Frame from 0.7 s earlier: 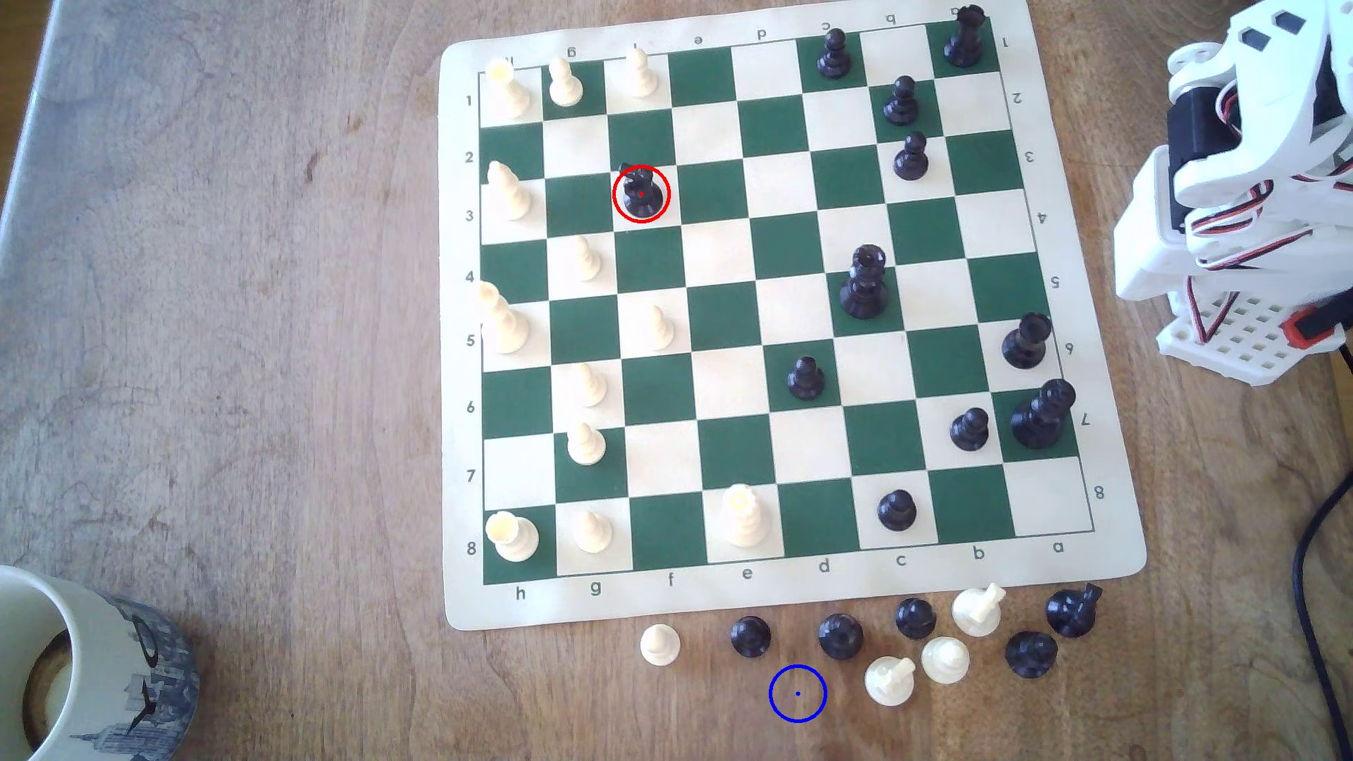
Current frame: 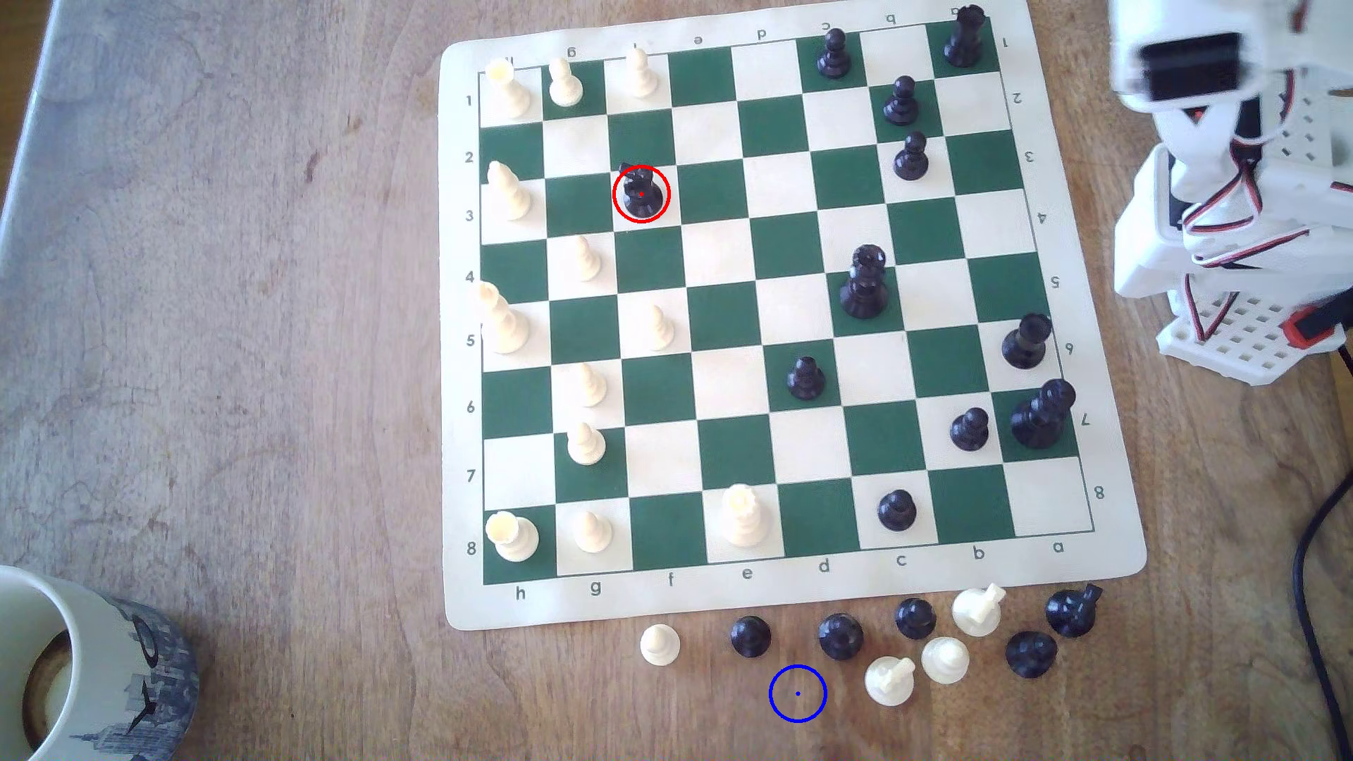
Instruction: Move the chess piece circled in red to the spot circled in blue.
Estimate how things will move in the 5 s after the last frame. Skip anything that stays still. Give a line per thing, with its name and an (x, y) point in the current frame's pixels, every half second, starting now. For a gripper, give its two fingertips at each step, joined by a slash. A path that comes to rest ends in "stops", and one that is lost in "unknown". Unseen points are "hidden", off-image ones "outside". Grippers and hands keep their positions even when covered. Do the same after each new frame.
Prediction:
black chess piece: (641, 192) (641, 192) (641, 192) (641, 192) (641, 192) (641, 192) (641, 192) (649, 183) (686, 209) (754, 437) (822, 666)
gripper: outside outside (716, 121)/(715, 105) (654, 133)/(656, 101) (633, 150)/(636, 119) (625, 168)/(628, 140) (624, 183)/(626, 163) (623, 184)/(624, 179) (666, 185)/(666, 179) (804, 478)/(800, 472) (851, 686)/(845, 680)

